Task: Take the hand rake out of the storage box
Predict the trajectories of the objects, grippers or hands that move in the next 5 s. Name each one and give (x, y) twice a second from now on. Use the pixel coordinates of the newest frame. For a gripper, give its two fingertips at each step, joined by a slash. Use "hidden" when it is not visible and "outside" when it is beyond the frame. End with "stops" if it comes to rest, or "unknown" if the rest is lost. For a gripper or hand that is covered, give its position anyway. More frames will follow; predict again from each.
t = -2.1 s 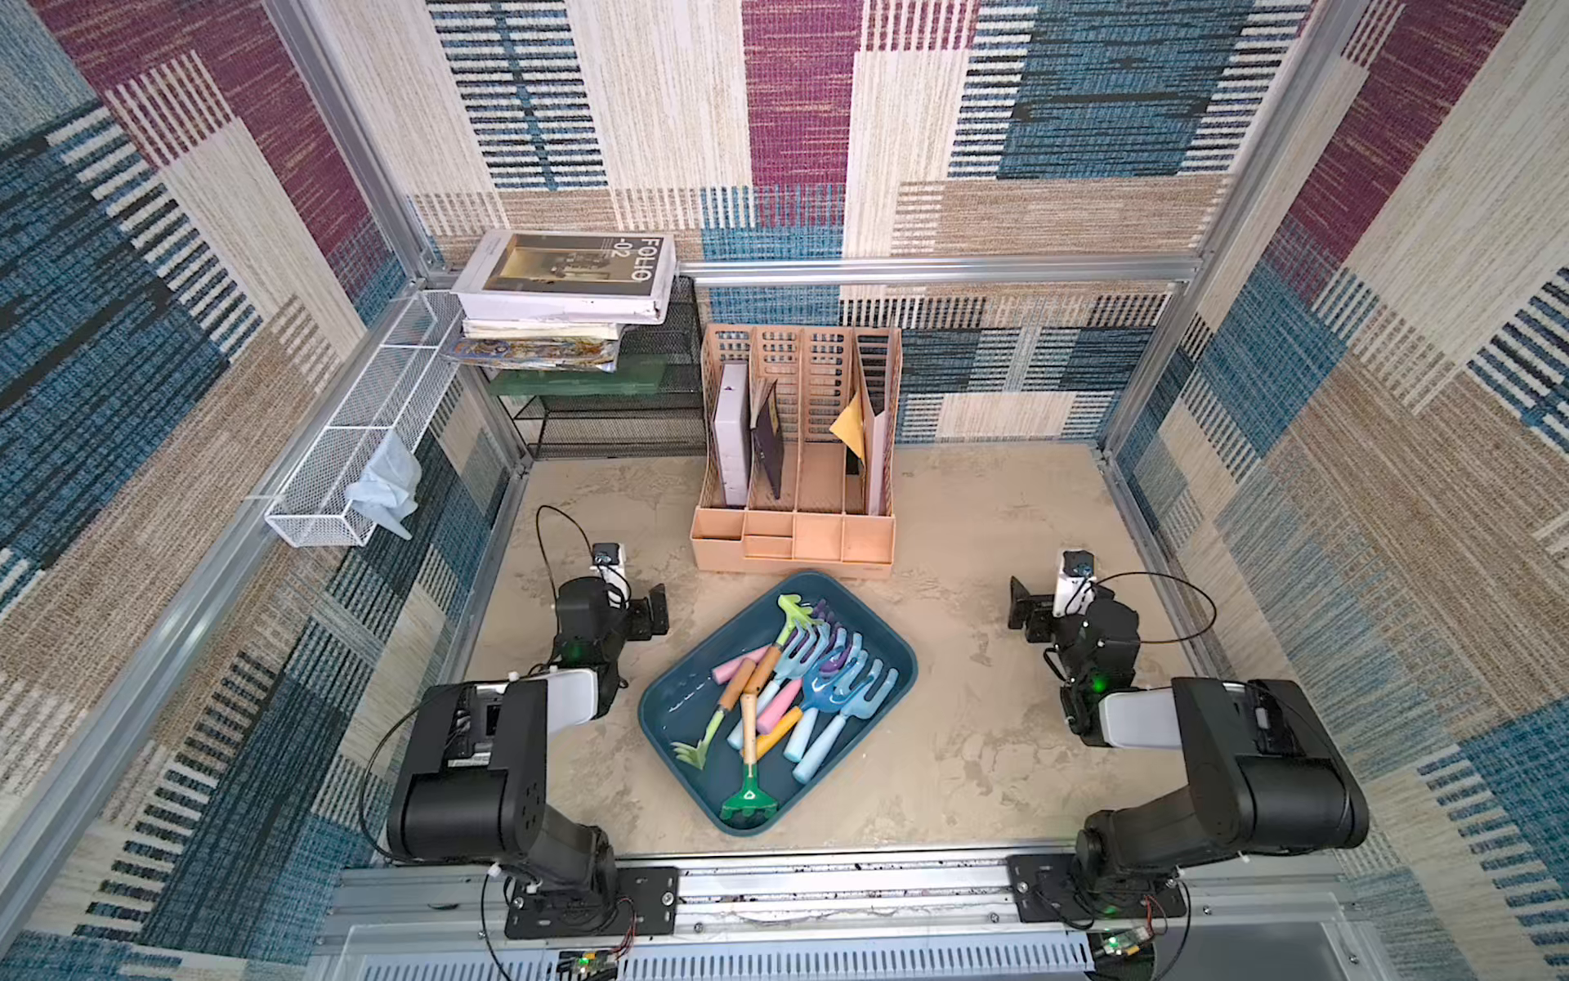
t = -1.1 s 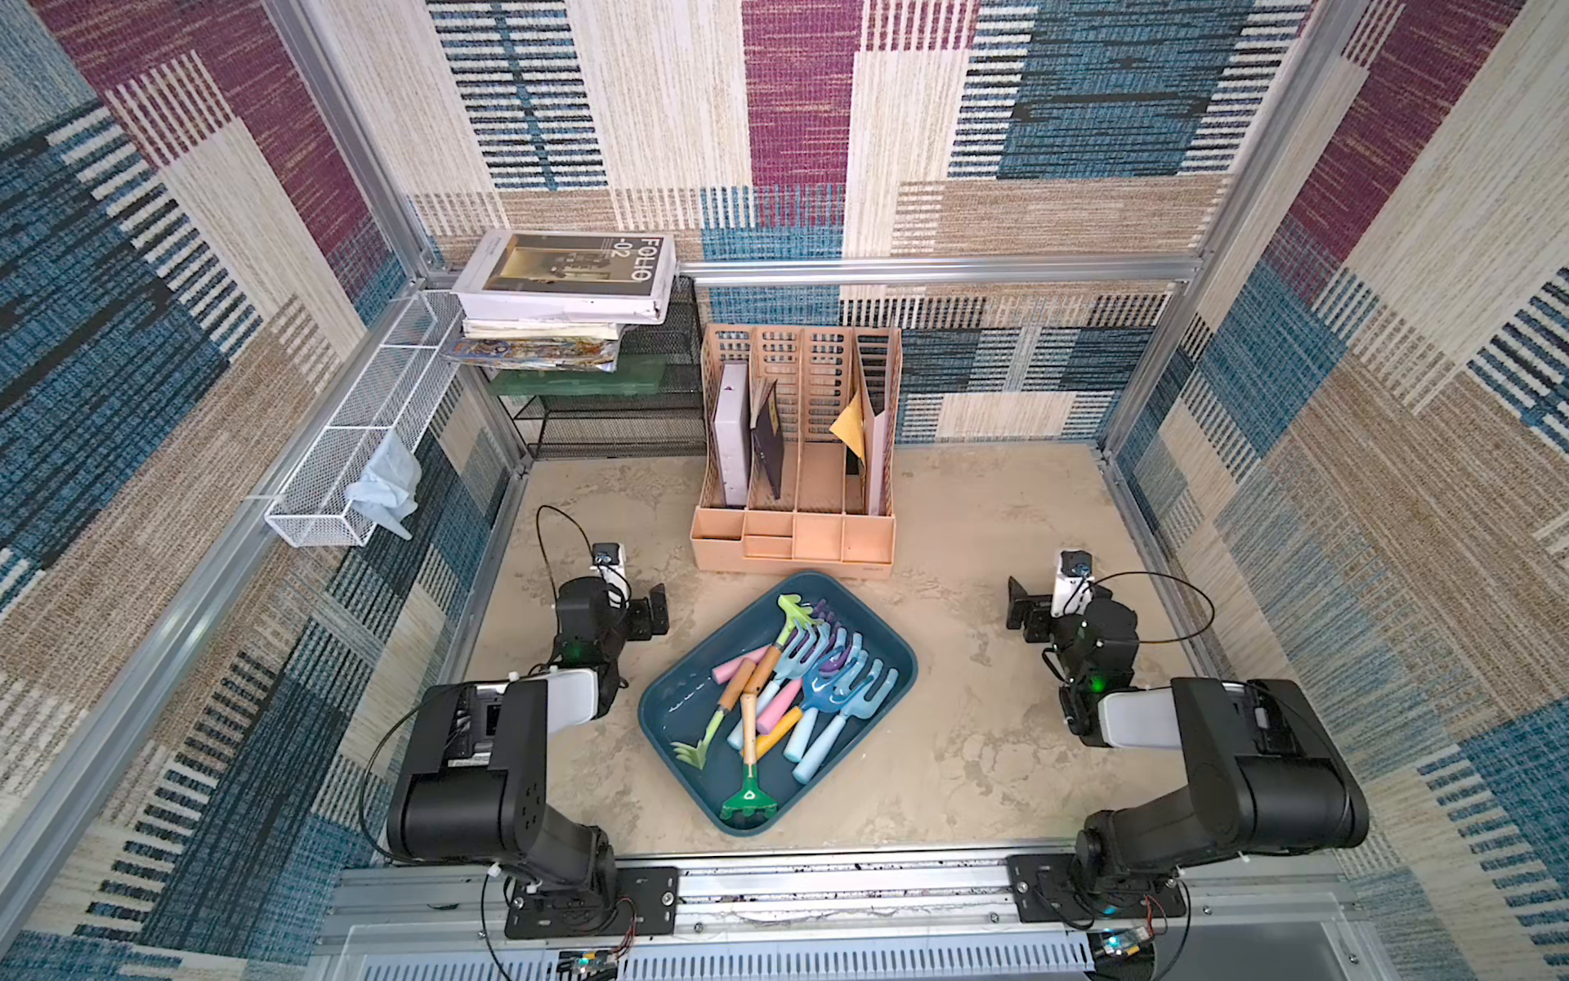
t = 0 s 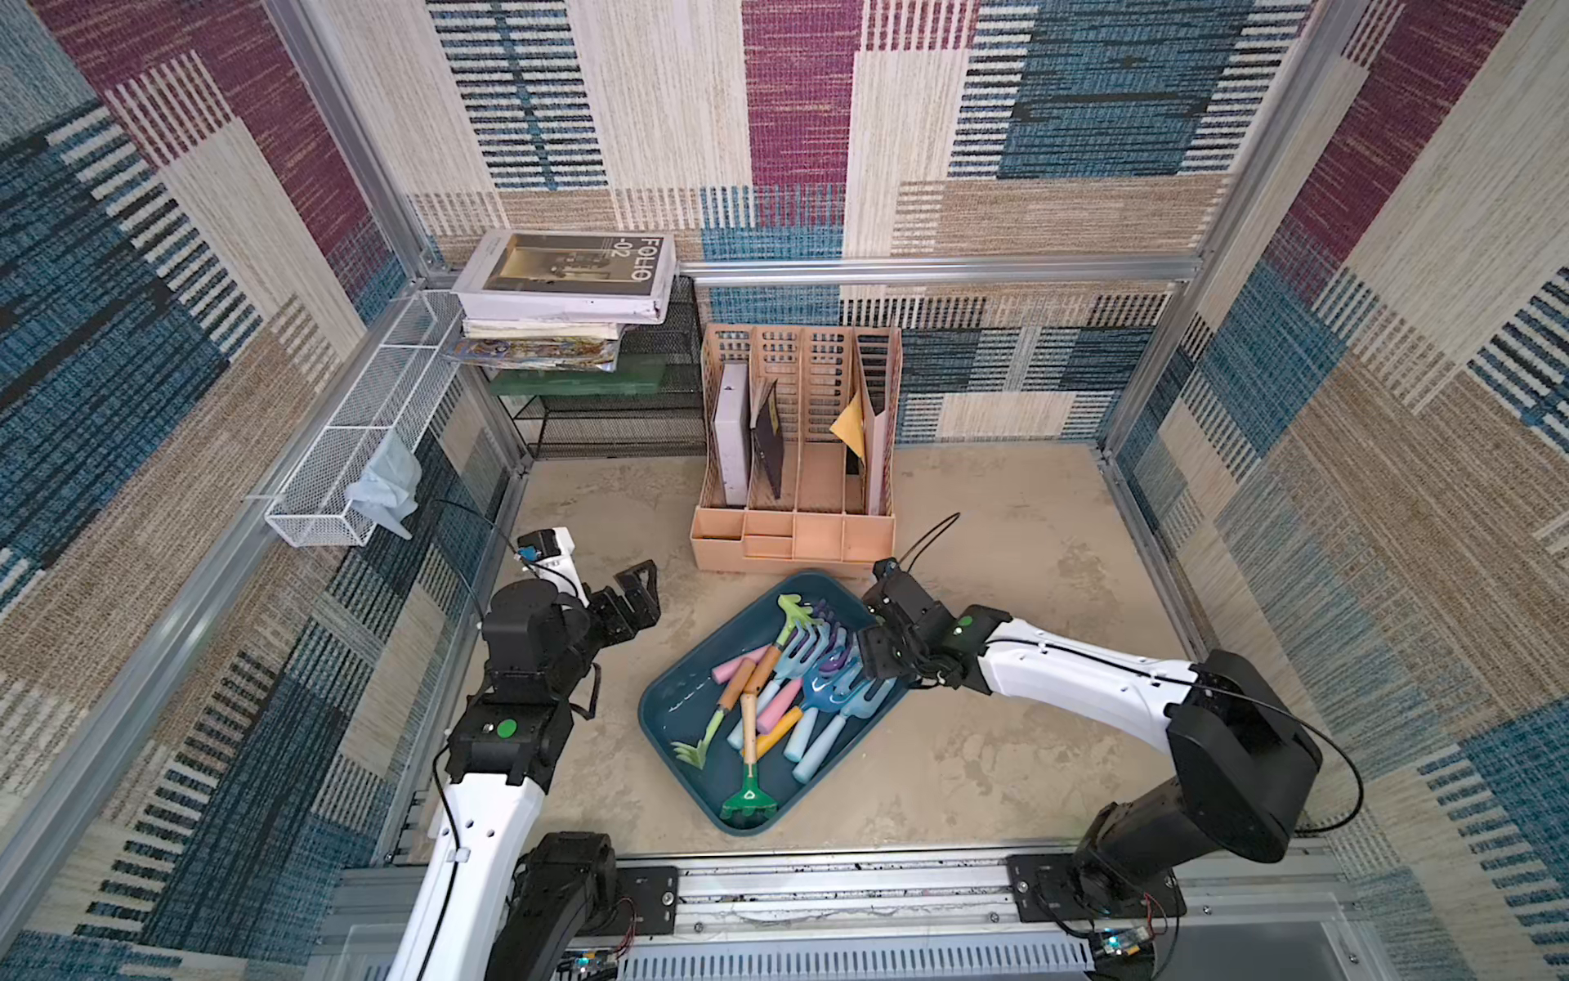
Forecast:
teal storage box: (777, 699) (802, 693) (871, 686) (915, 682) (915, 665) (924, 633) (951, 616) (951, 616) (965, 588) (976, 535) (975, 504)
green hand rake with wooden handle: (777, 643) (802, 636) (868, 631) (911, 628) (912, 612) (922, 584) (924, 562) (919, 567) (929, 555) (932, 515) (929, 489)
light blue hand fork: (780, 682) (802, 676) (870, 669) (914, 665) (915, 648) (927, 616) (941, 586) (934, 584) (948, 570) (955, 524) (954, 495)
purple fork with pink handle: (804, 684) (827, 676) (894, 669) (937, 665) (936, 649) (944, 620) (954, 589) (951, 584) (961, 568) (965, 521) (961, 494)
blue rake with yellow handle: (802, 709) (824, 703) (893, 697) (937, 694) (935, 677) (941, 645) (964, 611) (956, 613) (975, 598) (983, 547) (976, 514)
left gripper: (650, 562)/(657, 616) (644, 574)/(651, 632) (639, 578)/(648, 637) (637, 579)/(647, 638) (637, 580)/(647, 639) (635, 584)/(647, 643) (628, 589)/(642, 647) (628, 589)/(642, 647) (630, 589)/(644, 647) (631, 587)/(646, 646) (654, 571)/(664, 624)
right gripper: (868, 647)/(880, 677) (911, 662)/(925, 675) (981, 662)/(994, 672) (1015, 659)/(1029, 674) (1010, 646)/(1025, 664) (1027, 625)/(1039, 635) (1015, 569)/(1030, 576) (1015, 652)/(1030, 662) (1034, 600)/(1049, 606) (1036, 530)/(1051, 531) (1024, 498)/(1042, 499)

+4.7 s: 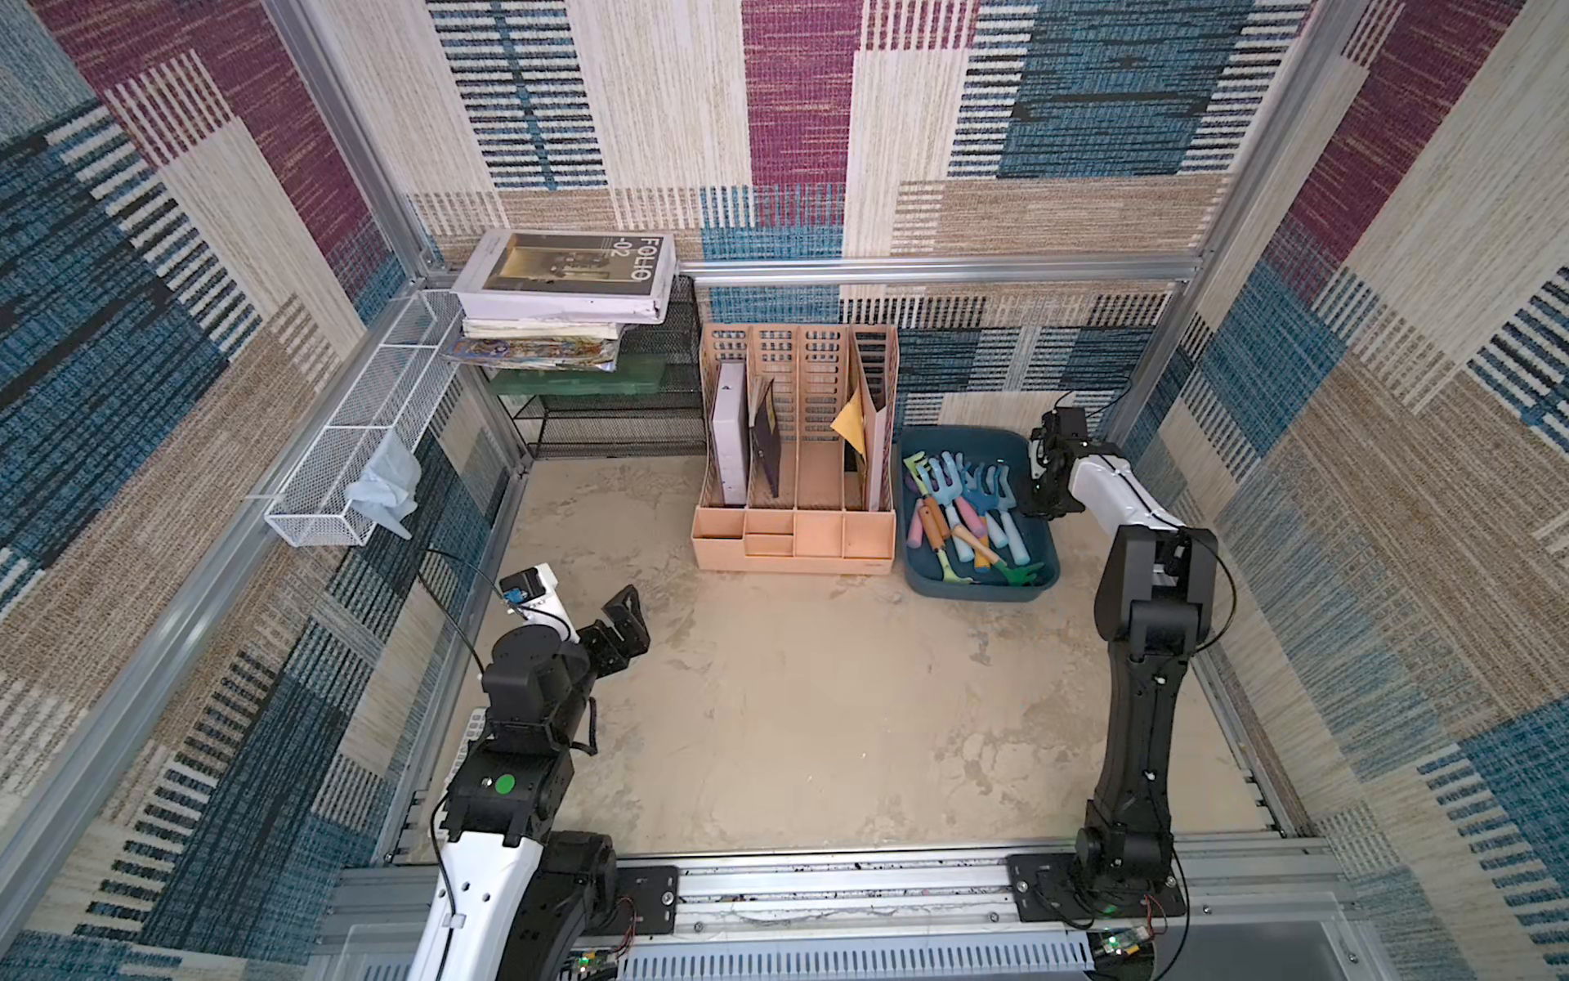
green hand rake with wooden handle: (929, 495) (929, 485) (929, 481) (929, 481) (929, 481) (931, 477) (932, 476) (932, 476) (939, 474) (941, 441) (934, 520)
left gripper: (632, 586)/(647, 645) (668, 562)/(675, 610) (699, 543)/(703, 587) (708, 542)/(711, 586) (706, 544)/(709, 589) (706, 544)/(709, 589) (708, 544)/(710, 589) (709, 544)/(711, 589) (709, 544)/(711, 589) (704, 547)/(709, 591) (704, 557)/(706, 601)
right gripper: (1032, 503)/(1047, 503) (1018, 494)/(1038, 496) (985, 504)/(1005, 516) (963, 489)/(978, 509) (937, 486)/(955, 504) (925, 490)/(945, 504) (938, 483)/(956, 497) (934, 483)/(951, 493) (934, 483)/(951, 489) (934, 456)/(951, 459) (927, 554)/(944, 557)

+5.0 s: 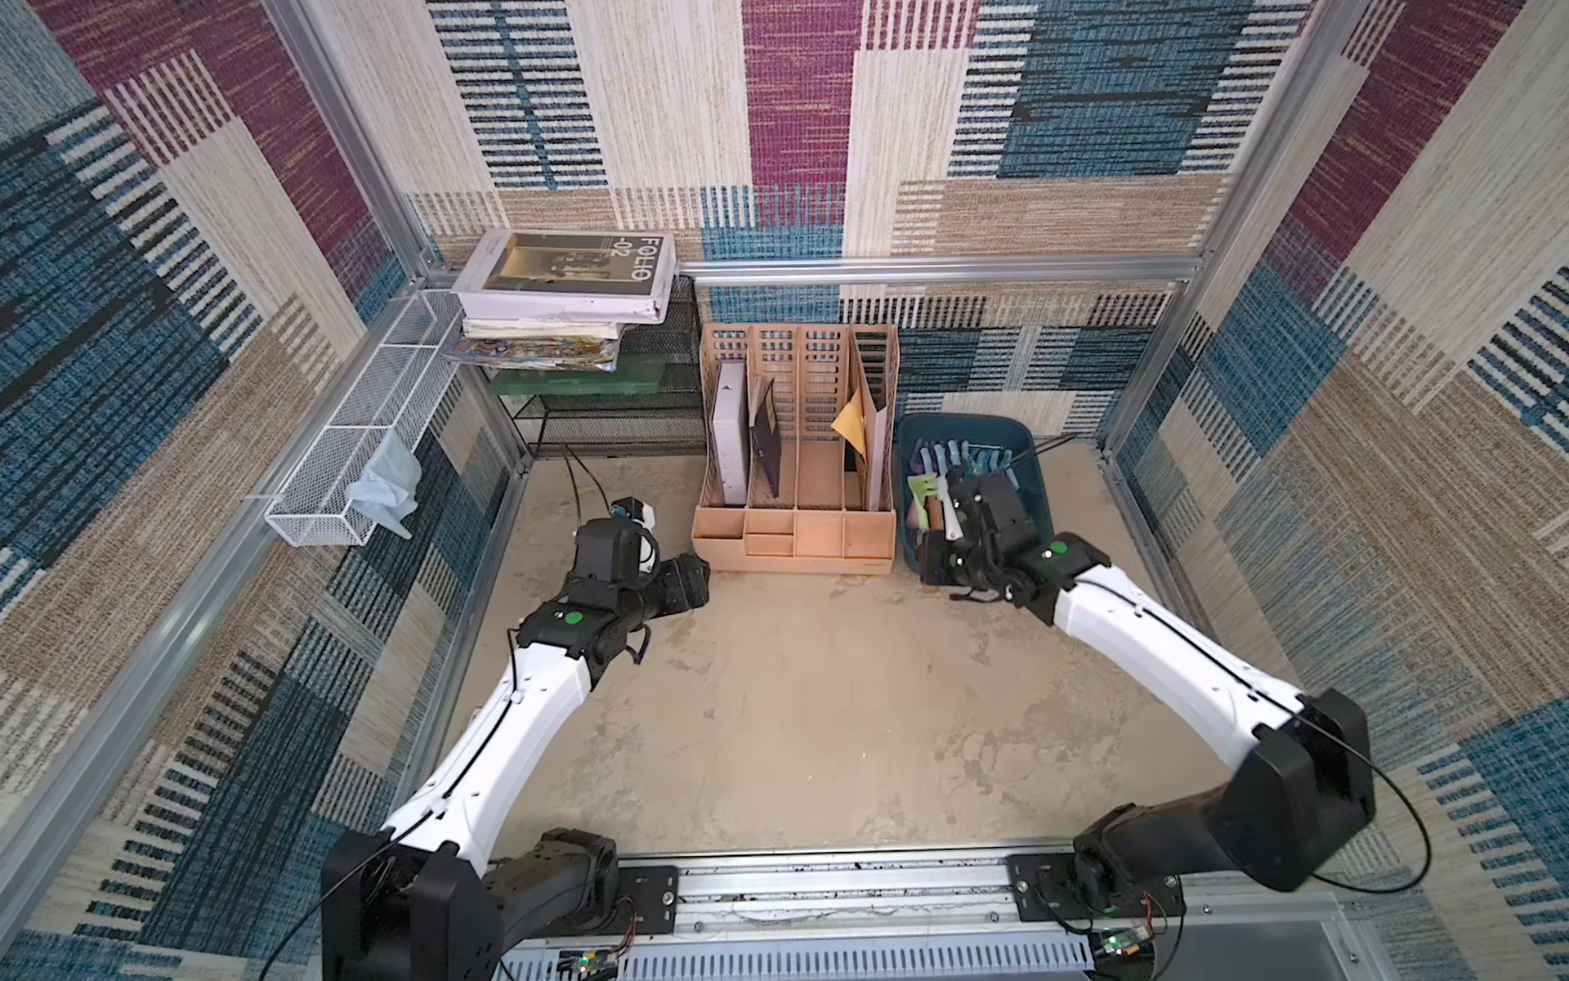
green hand rake with wooden handle: (934, 520) (860, 632) (825, 692) (836, 688) (807, 686) (768, 685) (704, 687) (664, 695) stops
left gripper: (704, 557)/(706, 601) (723, 593)/(725, 639) (738, 623)/(741, 670) (795, 651)/(792, 694) (792, 674)/(783, 702) (771, 695)/(756, 705) (715, 707)/(698, 708) (677, 718)/(658, 718) (666, 726)/(647, 725) stops
right gripper: (927, 554)/(944, 557) (855, 657)/(872, 656) (818, 713)/(839, 710) (886, 643)/(890, 678) (917, 626)/(916, 670) (936, 627)/(934, 672) stops

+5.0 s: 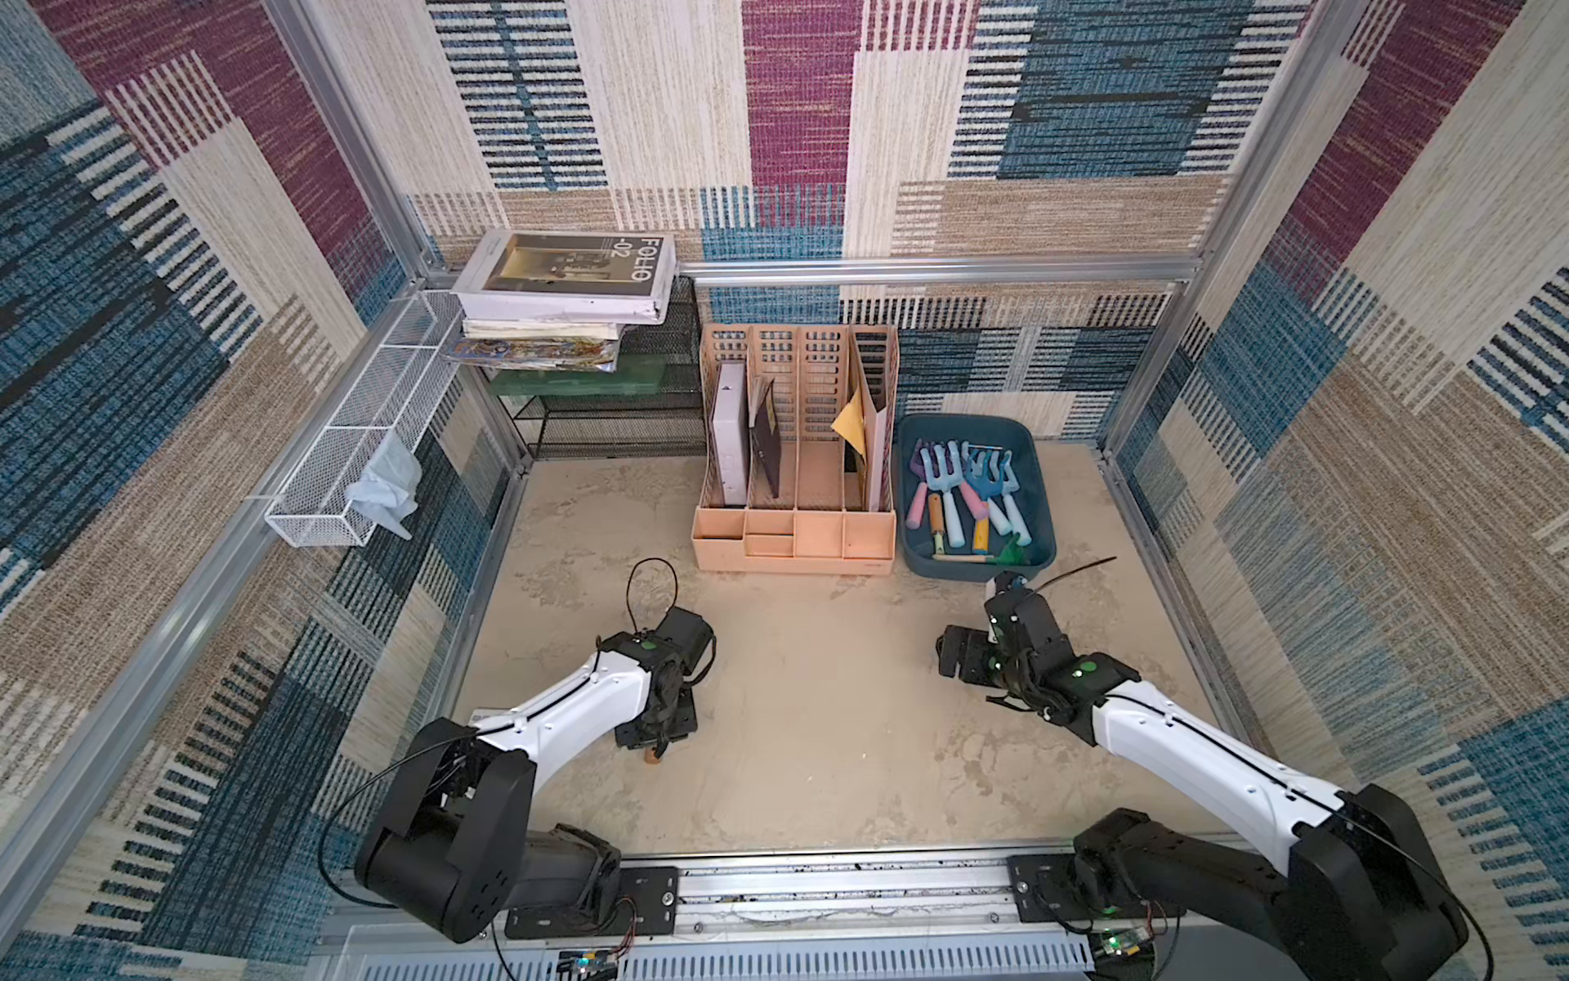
light blue hand fork: (946, 490) (946, 490) (946, 490) (947, 490) (949, 488) (947, 480) (844, 604) (778, 674) (770, 689) stops
left gripper: (669, 728)/(642, 726) (689, 689)/(647, 697) (700, 667)/(685, 699) (709, 650)/(713, 701) (709, 650)/(713, 701) (707, 648)/(712, 700) (698, 647)/(705, 699) (696, 647)/(704, 699) (699, 647)/(706, 699) (765, 687)/(765, 733) (779, 718)/(763, 733)
right gripper: (944, 628)/(941, 672) (944, 589)/(941, 630) (938, 536)/(953, 558) (936, 500)/(960, 505) (940, 502)/(959, 502) (940, 501)/(957, 501) (845, 640)/(862, 638) (778, 712)/(795, 709) (765, 728)/(789, 726) (856, 596)/(856, 640) (919, 598)/(917, 642)

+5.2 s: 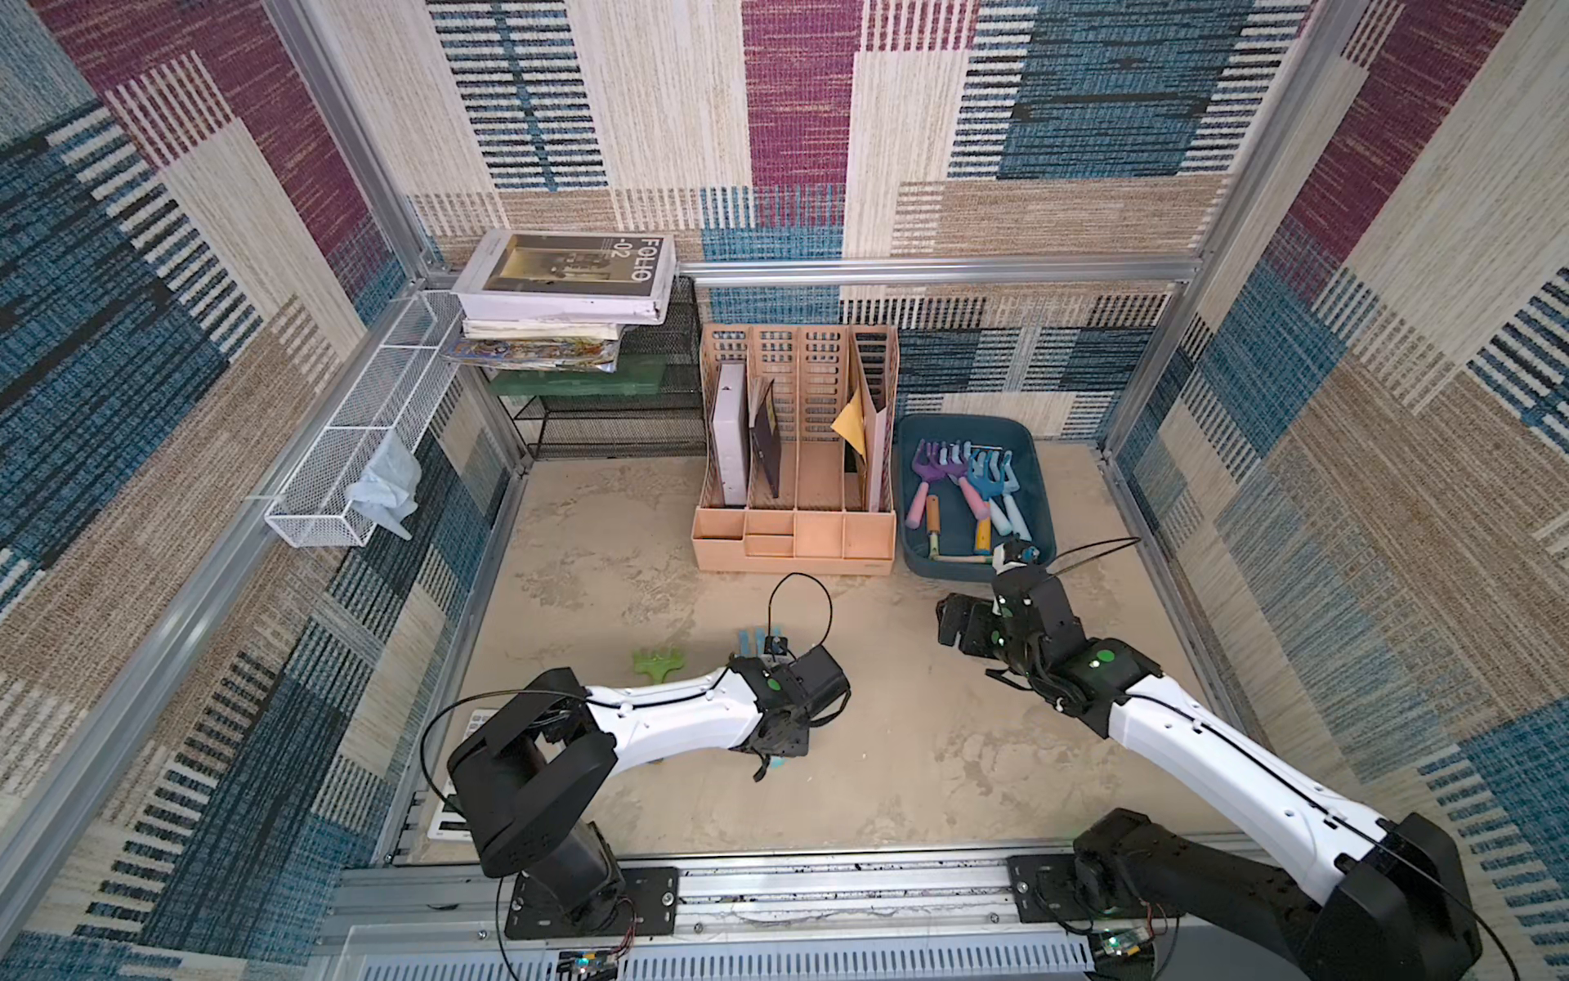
light blue hand fork: (765, 689) (732, 685) (716, 689) stops
purple fork with pink handle: (961, 486) (961, 486) (961, 486) (961, 486) (961, 486) (961, 486) (964, 479) (966, 473) (956, 483) (863, 660) (784, 697)
left gripper: (784, 731)/(762, 733) (743, 727)/(723, 727) (732, 721)/(706, 723) (743, 704)/(699, 711) (721, 670)/(723, 723) (723, 670)/(726, 723) (722, 670)/(726, 723) (721, 670)/(726, 723) (721, 670)/(726, 723) (711, 670)/(716, 723) (704, 672)/(711, 726)
right gripper: (944, 598)/(941, 643) (943, 598)/(940, 642) (941, 598)/(938, 640) (939, 598)/(937, 640) (949, 544)/(968, 567) (959, 478)/(978, 488) (960, 485)/(979, 491) (962, 492)/(980, 493) (956, 517)/(973, 515) (865, 716)/(883, 711) (780, 743)/(797, 741)

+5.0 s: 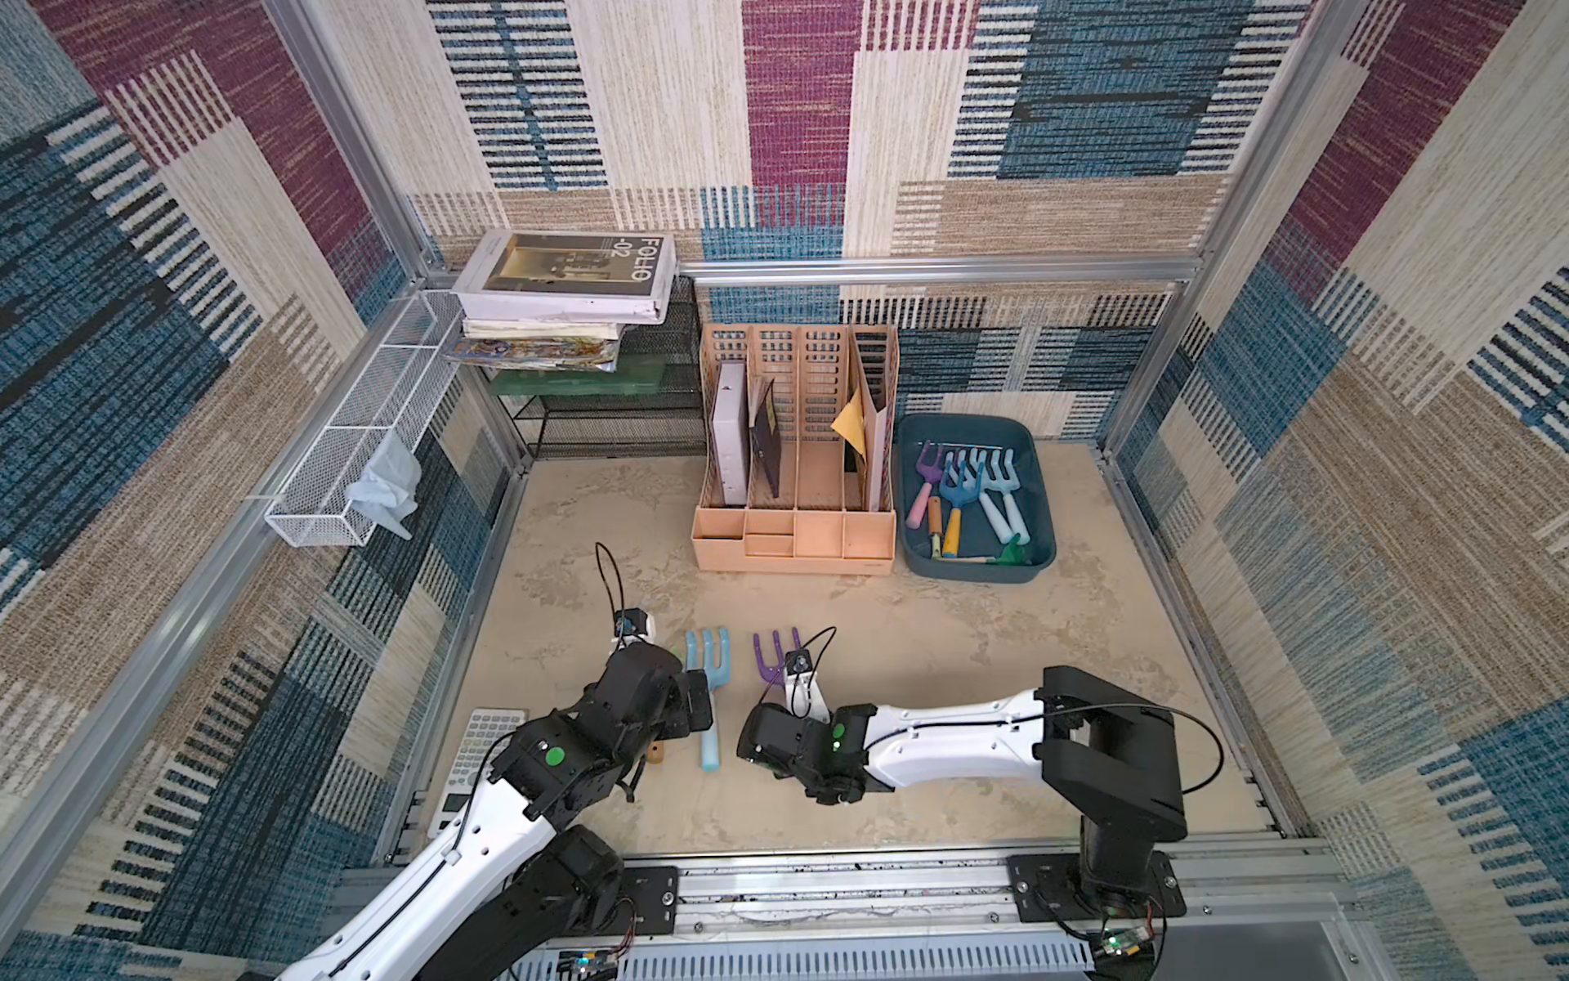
blue rake with yellow handle: (956, 510) (956, 510) (956, 510) (956, 510) (956, 510) (956, 510) (956, 510) (956, 505) (945, 497) (852, 655) (817, 696)
right gripper: (780, 743)/(797, 741) (766, 741)/(784, 739) (756, 741)/(776, 740) (766, 721)/(788, 723) (859, 626)/(881, 634) (951, 530)/(973, 544) (949, 515)/(973, 522) (946, 520)/(964, 522) (935, 537)/(953, 538) (855, 701)/(872, 697) (816, 737)/(833, 734)

